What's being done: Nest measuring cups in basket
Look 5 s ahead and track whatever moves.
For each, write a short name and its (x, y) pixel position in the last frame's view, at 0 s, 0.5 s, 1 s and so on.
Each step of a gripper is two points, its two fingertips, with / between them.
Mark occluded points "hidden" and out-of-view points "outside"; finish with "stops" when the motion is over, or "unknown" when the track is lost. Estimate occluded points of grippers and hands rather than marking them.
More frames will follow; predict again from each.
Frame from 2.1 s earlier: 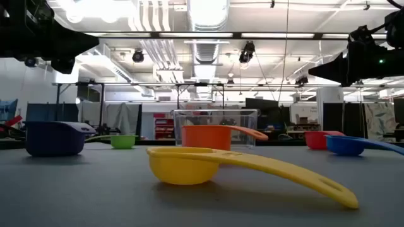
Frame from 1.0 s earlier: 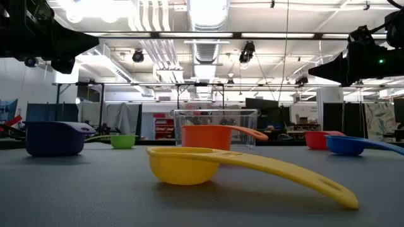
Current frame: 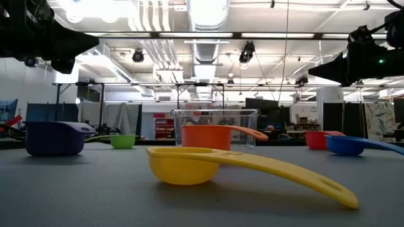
robot's left gripper: (98, 42)/(98, 42) (98, 42)/(98, 42) (98, 42)/(98, 42) (98, 42)/(98, 42) (100, 45)/(100, 45) (110, 47)/(110, 47) (152, 69)/(153, 67) (194, 97)/(198, 89) (194, 129)/(199, 119) (177, 137)/(189, 124) (181, 133)/(186, 129)

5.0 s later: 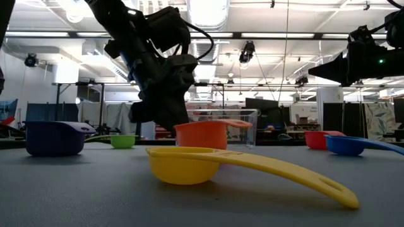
orange measuring cup: (206, 135) (164, 124) (123, 114) (81, 103) (71, 115) (66, 132) stops
dark purple measuring cup: (57, 137) (57, 137) (57, 137) (57, 137) (72, 137) stops
robot's left gripper: (181, 133)/(186, 129) (177, 125)/(177, 125) (129, 83)/(129, 83) (76, 94)/(76, 94) (63, 106)/(63, 106) (59, 108)/(65, 105) (105, 59)/(111, 52) (139, 29)/(140, 20) (146, 35)/(148, 27) (156, 25)/(157, 17) (156, 27)/(157, 19)
robot's right gripper: (310, 81)/(310, 81) (310, 81)/(310, 81) (310, 81)/(310, 81) (310, 81)/(310, 81) (310, 81)/(310, 81) (310, 81)/(310, 81) (310, 81)/(310, 81) (310, 80)/(310, 80) (309, 63)/(309, 63) (310, 70)/(310, 70) (307, 102)/(309, 103)

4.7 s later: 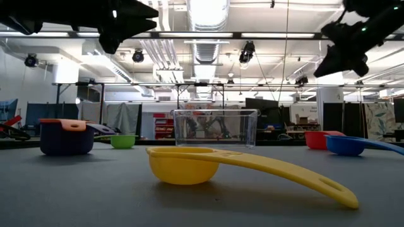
red measuring cup: (321, 139) (321, 139) (321, 139) (319, 135) (295, 107) (245, 57) (212, 40) (189, 45) (166, 51) (157, 41) (153, 28)
robot's left gripper: (156, 24)/(157, 16) (156, 26)/(157, 17) (156, 27)/(157, 19) (156, 28)/(157, 19) (155, 31)/(157, 23) (151, 42)/(155, 34) (147, 53)/(158, 45) (148, 61)/(161, 58) (159, 58)/(160, 57) (157, 57)/(157, 57) (148, 39)/(148, 39)
robot's right gripper: (314, 83)/(314, 83) (301, 110)/(304, 112) (306, 126)/(312, 127) (314, 136)/(315, 136) (290, 97)/(290, 97) (239, 36)/(239, 36) (188, 35)/(188, 35) (159, 41)/(159, 41) (158, 39)/(158, 39) (159, 23)/(164, 28) outside/(186, 8)

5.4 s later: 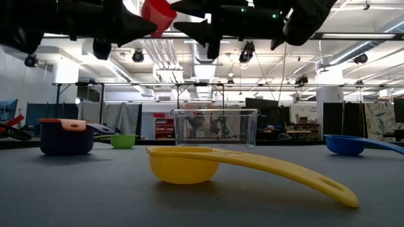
red measuring cup: (158, 15) (161, 10) (163, 8) (168, 25) (167, 27) (171, 50) (172, 55) (174, 59) (134, 61) (88, 76) (70, 93)
robot's left gripper: (155, 28)/(155, 28) (158, 20)/(158, 20) (158, 21)/(158, 21) (118, 35)/(120, 30) (109, 27)/(111, 20) (137, 33)/(145, 31) (163, 38)/(170, 37) (168, 49)/(169, 49) (131, 59)/(131, 59) (81, 73)/(81, 73) (59, 98)/(59, 98)
robot's right gripper: (172, 10)/(175, 24) (166, 5)/(168, 21) (161, 11)/(161, 12) (162, 35)/(162, 35) (164, 36)/(164, 36) (169, 63)/(169, 63) (171, 69)/(172, 69) (172, 72)/(173, 72) (185, 55)/(186, 60) (218, 42)/(218, 46) (243, 28)/(242, 33)

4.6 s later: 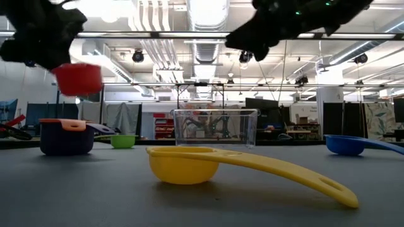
red measuring cup: (78, 79) (68, 96) (69, 106) (67, 125) (66, 129) stops
robot's left gripper: (74, 81)/(74, 81) (60, 98)/(60, 98) (60, 106)/(60, 106) (54, 109)/(65, 106) (101, 67)/(109, 60) (120, 65)/(126, 57) (124, 61)/(129, 52) (125, 64)/(130, 55) (125, 64)/(130, 55) (125, 64)/(130, 55) (132, 52)/(136, 44)
robot's right gripper: (226, 39)/(225, 44) (245, 27)/(243, 32) (248, 26)/(248, 30) (274, 24)/(273, 29) (291, 50)/(289, 58) (352, 68)/(341, 77) outside outside outside outside (289, 76)/(289, 76)

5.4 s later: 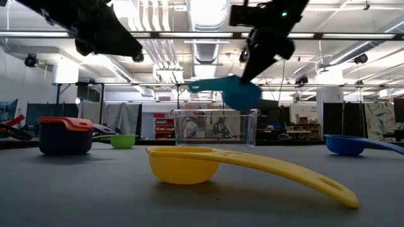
teal measuring cup: (234, 91) (206, 89) (196, 85) (186, 80) (180, 68) (186, 48) (193, 28) (187, 27) (182, 29) (179, 39) (175, 49)
robot's left gripper: (137, 54)/(141, 49) (151, 75)/(158, 70) (170, 84)/(173, 80) (171, 84)/(171, 84) (160, 61)/(160, 61) (173, 45)/(173, 45) (184, 39)/(184, 39) (175, 43)/(176, 40) (139, 55)/(143, 45) (135, 67)/(138, 61) (129, 55)/(132, 48)
robot's right gripper: (242, 84)/(242, 84) (214, 83)/(214, 83) (209, 78)/(209, 78) (211, 69)/(212, 68) (216, 30)/(220, 33) (216, 24)/(220, 33) (207, 35)/(210, 41) (209, 39)/(209, 39) (193, 37)/(193, 37) (189, 40)/(189, 40) (196, 57)/(196, 57)

